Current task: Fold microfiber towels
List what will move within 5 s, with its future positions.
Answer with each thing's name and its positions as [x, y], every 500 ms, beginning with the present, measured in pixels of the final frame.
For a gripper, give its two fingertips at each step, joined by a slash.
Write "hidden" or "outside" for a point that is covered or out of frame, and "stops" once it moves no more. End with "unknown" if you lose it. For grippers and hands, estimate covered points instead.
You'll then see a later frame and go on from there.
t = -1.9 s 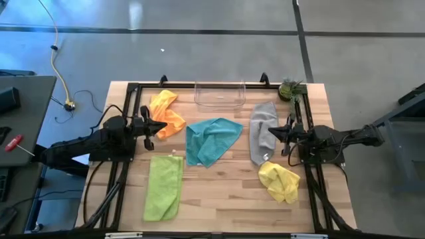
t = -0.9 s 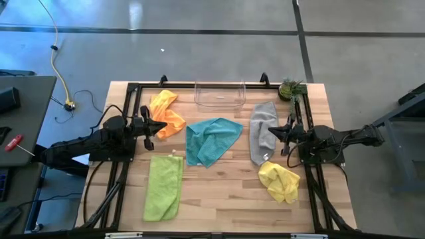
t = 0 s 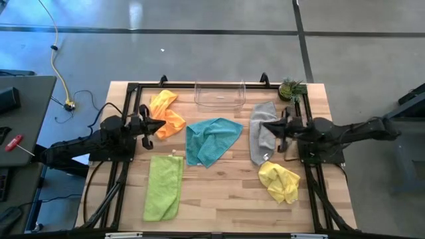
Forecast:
teal microfiber towel: [211, 139] [211, 139] [211, 139] [211, 139] [211, 140] [212, 142] [215, 149] [219, 154] [223, 161] stops
robot's left gripper: [166, 122]/[166, 122] [167, 122]/[167, 122] [168, 124]/[168, 124] [169, 126]/[169, 126] [169, 126]/[169, 126] [170, 127]/[170, 127] [171, 138]/[171, 138] [175, 145]/[175, 145] [179, 145]/[179, 145] [185, 151]/[185, 151] [198, 151]/[197, 154]
robot's right gripper: [259, 125]/[259, 125] [230, 142]/[230, 142] [216, 164]/[216, 162] [212, 169]/[211, 164] [212, 164]/[212, 163] [224, 168]/[224, 168] [238, 178]/[238, 178] [250, 184]/[250, 184] [250, 182]/[249, 178] [230, 159]/[230, 159] [230, 156]/[230, 156]

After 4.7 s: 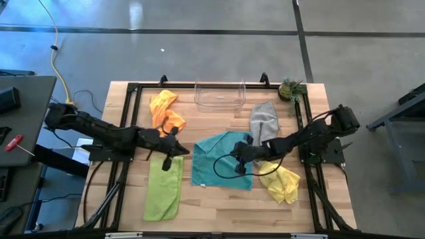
robot's left gripper: [191, 154]/[191, 154] [201, 150]/[200, 155] [204, 146]/[202, 150] [203, 146]/[203, 146] [203, 138]/[203, 138] [197, 132]/[197, 132] [194, 127]/[196, 131] [187, 170]/[186, 172] [188, 181]/[185, 187] [192, 179]/[189, 184] [191, 178]/[190, 179]
robot's right gripper: [230, 155]/[230, 155] [230, 156]/[230, 156] [230, 156]/[230, 156] [230, 156]/[230, 156] [230, 158]/[230, 158] [231, 161]/[231, 161] [231, 161]/[231, 161] [234, 174]/[234, 174] [246, 192]/[245, 185] [249, 192]/[248, 185] [250, 192]/[247, 186]

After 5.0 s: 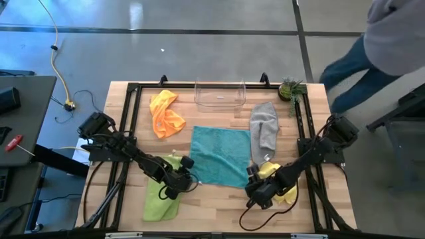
teal microfiber towel: [220, 157] [220, 157] [216, 162] [213, 162] [212, 160] [212, 158] stops
robot's left gripper: [191, 178]/[190, 179] [189, 179]/[189, 179] [185, 180]/[185, 180] [186, 175]/[186, 175] [185, 155]/[185, 155] [186, 149]/[186, 149] [183, 145]/[185, 149] [186, 163]/[186, 163] [187, 161]/[187, 161] [188, 153]/[188, 153] [190, 154]/[190, 154]
robot's right gripper: [250, 192]/[247, 186] [246, 189]/[246, 189] [245, 191]/[245, 191] [242, 178]/[242, 178] [243, 156]/[243, 156] [243, 150]/[243, 150] [242, 151]/[245, 145] [239, 159]/[240, 158] [244, 149]/[244, 149] [240, 150]/[240, 150] [240, 161]/[240, 161]

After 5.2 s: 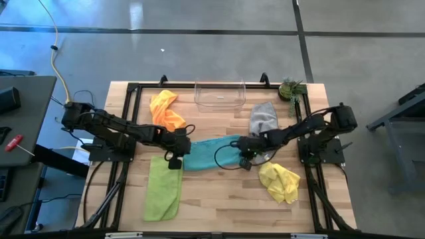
robot's left gripper: [189, 153]/[189, 153] [187, 144]/[187, 144] [187, 153]/[187, 153] [189, 175]/[189, 175] [190, 167]/[190, 167] [188, 169]/[188, 169] [199, 178]/[199, 178] [190, 168]/[189, 172] [193, 163]/[192, 169] [192, 167]/[192, 169] [191, 169]/[191, 169]
robot's right gripper: [241, 154]/[241, 154] [240, 139]/[240, 139] [240, 151]/[240, 151] [241, 144]/[241, 144] [241, 149]/[241, 149] [241, 145]/[241, 145] [237, 131]/[237, 131] [238, 139]/[238, 139] stops

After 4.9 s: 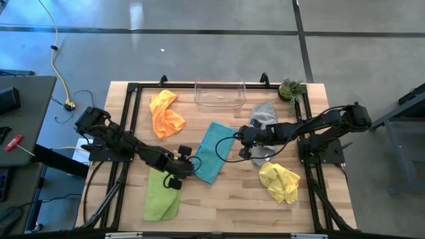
robot's left gripper: [191, 169]/[191, 170] [187, 167]/[187, 167] [186, 165]/[186, 165] [185, 164]/[185, 164] [182, 164]/[182, 165] [176, 159]/[175, 164] [189, 166]/[188, 167] [190, 167]/[190, 167] [189, 177]/[189, 177] [186, 165]/[186, 165] [187, 172]/[187, 172]
robot's right gripper: [237, 139]/[238, 139] [235, 141]/[235, 141] [230, 145]/[230, 145] [228, 144]/[228, 144] [229, 145]/[229, 145] [229, 145]/[229, 145] [229, 145]/[229, 145] [233, 148]/[233, 148] [233, 147]/[234, 146] [240, 146]/[240, 145] [238, 142]/[238, 142]

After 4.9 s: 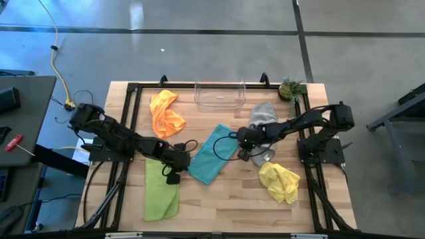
robot's left gripper: [187, 170]/[187, 170] [191, 177]/[191, 177] [188, 177]/[188, 177] [184, 171]/[184, 171] [183, 172]/[183, 172] [186, 177]/[186, 177] [189, 185]/[189, 185] [183, 181]/[183, 181] [177, 179]/[177, 179] [174, 183]/[174, 183] [174, 182]/[174, 182]
robot's right gripper: [240, 145]/[240, 145] [234, 132]/[234, 132] [226, 166]/[226, 160] [213, 180]/[213, 172] [215, 179]/[215, 177] [235, 180]/[235, 179] [225, 184]/[225, 182] [210, 178]/[211, 172] [201, 182]/[203, 173] [204, 190]/[204, 182] [210, 189]/[210, 183]

